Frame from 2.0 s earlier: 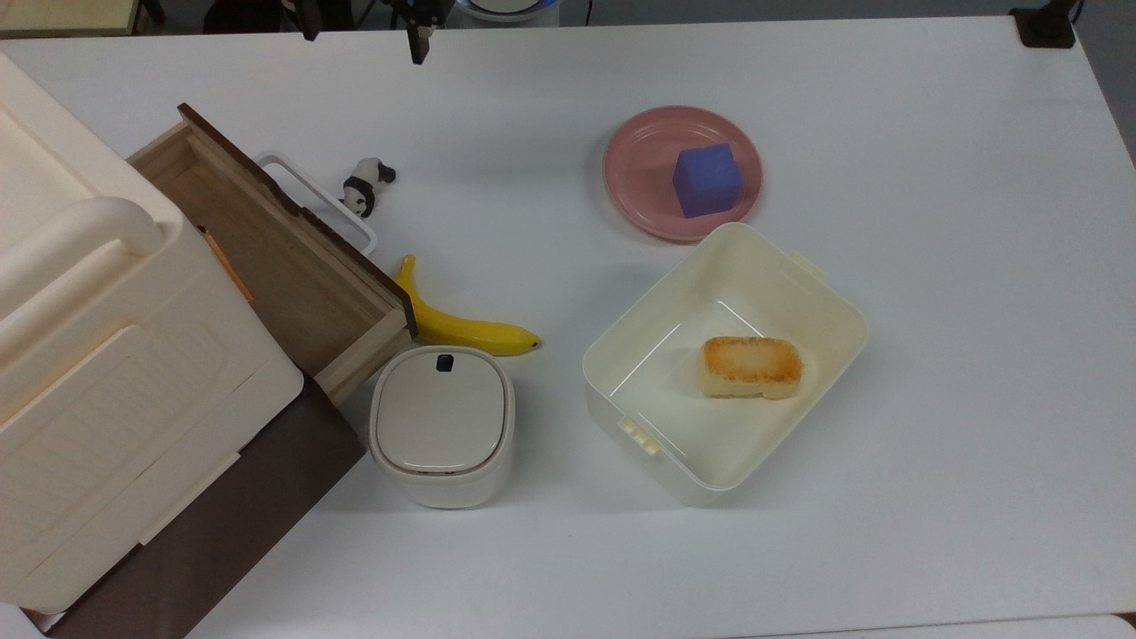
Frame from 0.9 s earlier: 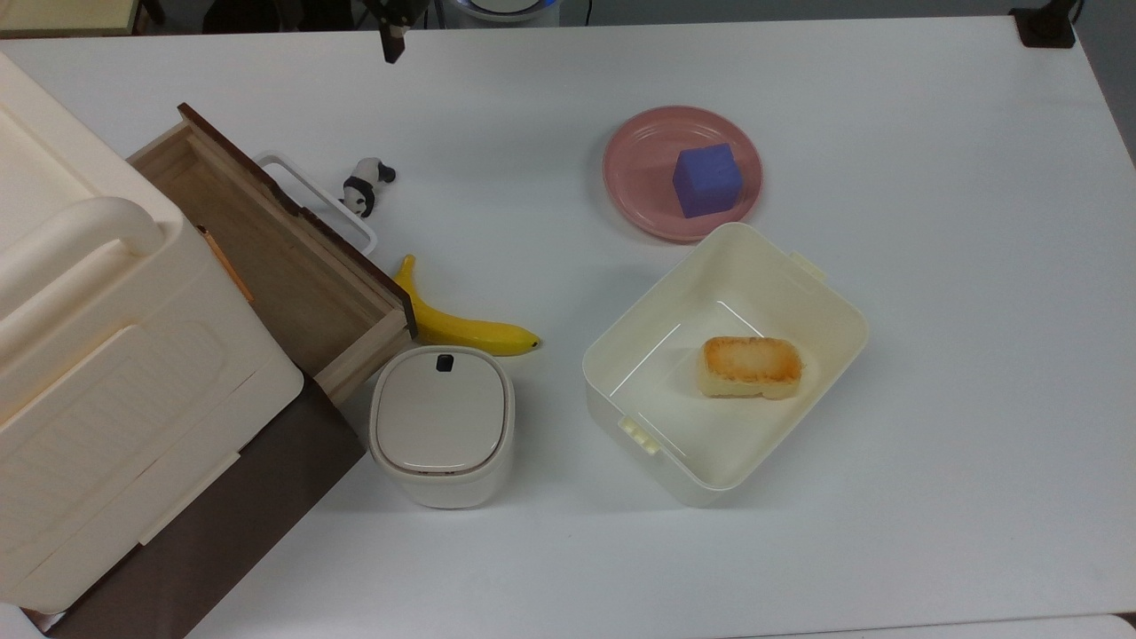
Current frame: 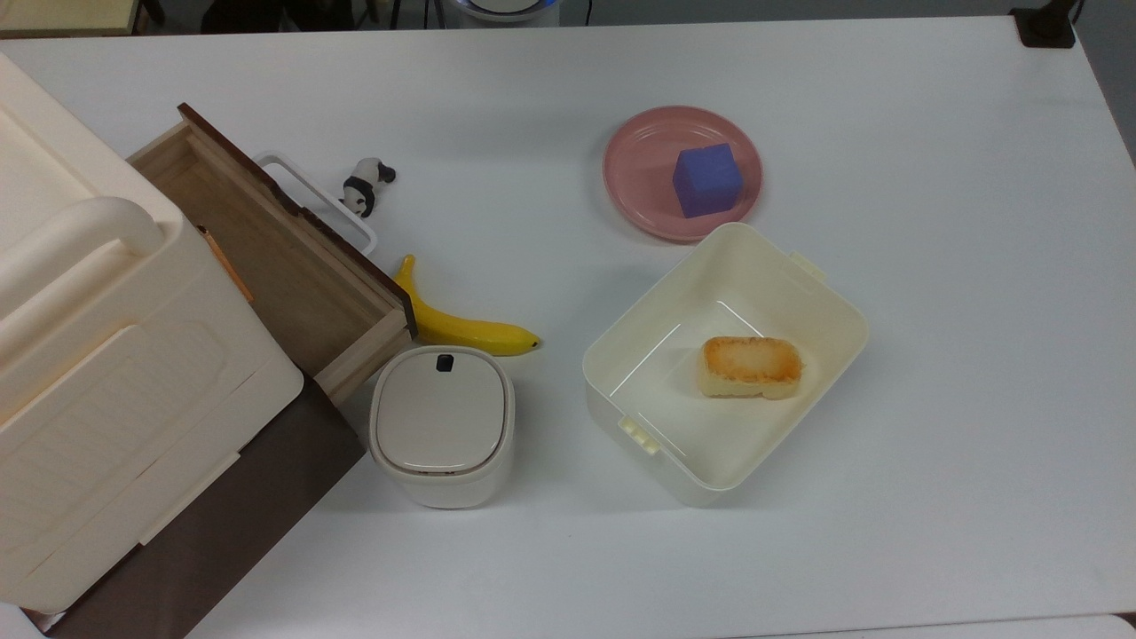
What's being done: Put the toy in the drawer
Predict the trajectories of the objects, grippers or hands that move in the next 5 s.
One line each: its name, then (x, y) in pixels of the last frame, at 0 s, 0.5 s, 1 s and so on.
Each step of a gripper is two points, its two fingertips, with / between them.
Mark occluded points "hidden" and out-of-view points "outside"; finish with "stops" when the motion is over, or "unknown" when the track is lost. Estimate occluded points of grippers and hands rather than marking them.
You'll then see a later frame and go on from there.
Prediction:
black and white panda toy: (366, 186) (366, 186) (366, 186) (366, 186) (366, 186) (366, 186) (365, 186) (364, 187) (379, 185) (415, 166) (358, 135)
black robot gripper: outside outside (367, 37)/(385, 39) (344, 62)/(423, 67) (350, 113)/(437, 121) (330, 132)/(403, 153) (323, 161)/(387, 181) (340, 174)/(392, 188) (366, 176)/(393, 184) (397, 162)/(430, 168) (343, 129)/(381, 143)

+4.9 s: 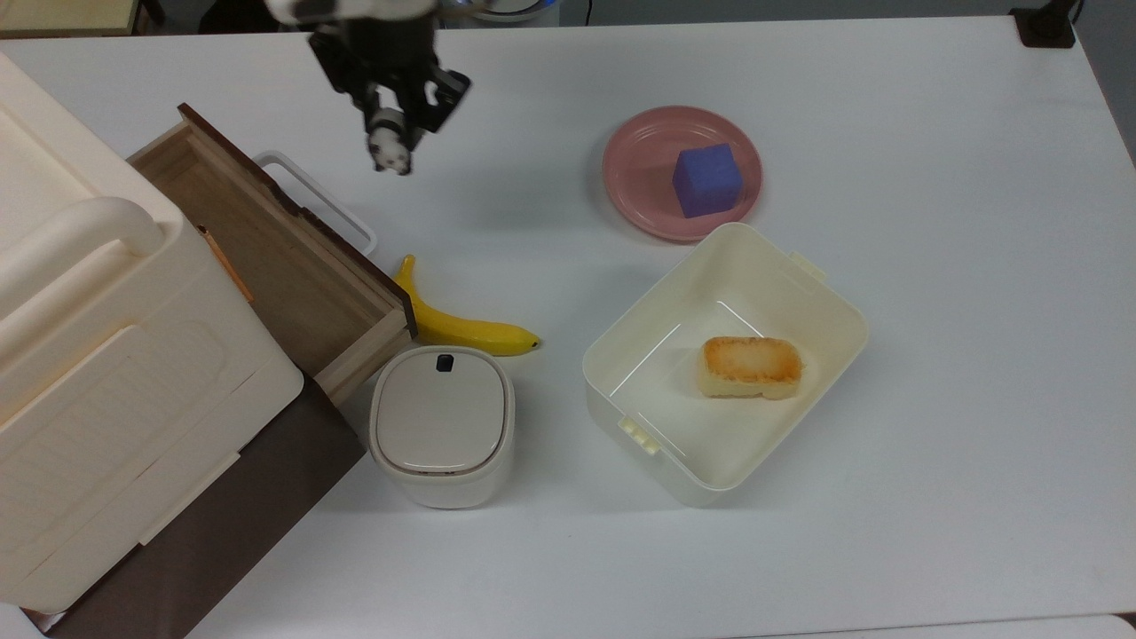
black and white panda toy: (387, 135) (272, 136) (222, 187) (249, 261) (263, 280) stops
black robot gripper: (371, 130)/(408, 140) (260, 128)/(300, 150) (211, 154)/(253, 183) (189, 151)/(251, 200) (203, 125)/(276, 180) (245, 66)/(330, 117) (261, 27)/(352, 73) (262, 14)/(354, 59) (254, 8)/(344, 51) (258, 8)/(351, 51) (266, 6)/(360, 48)

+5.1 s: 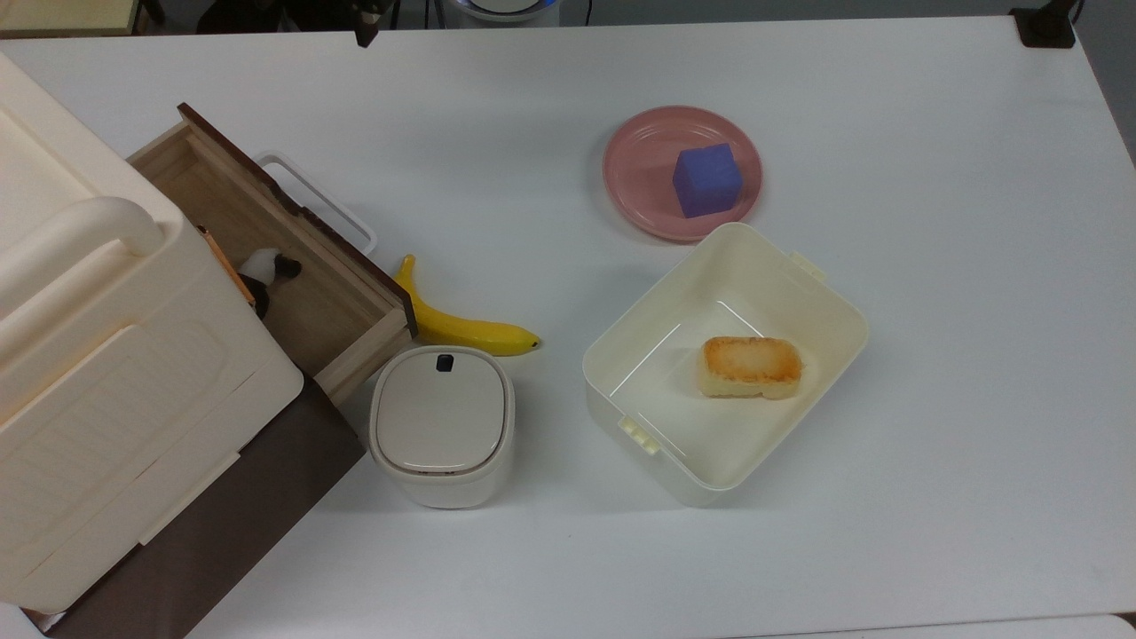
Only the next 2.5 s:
black robot gripper: (268, 5)/(362, 46) (271, 2)/(365, 40) (272, 2)/(368, 40) (275, 3)/(372, 41) (281, 5)/(380, 44) (286, 5)/(386, 44)

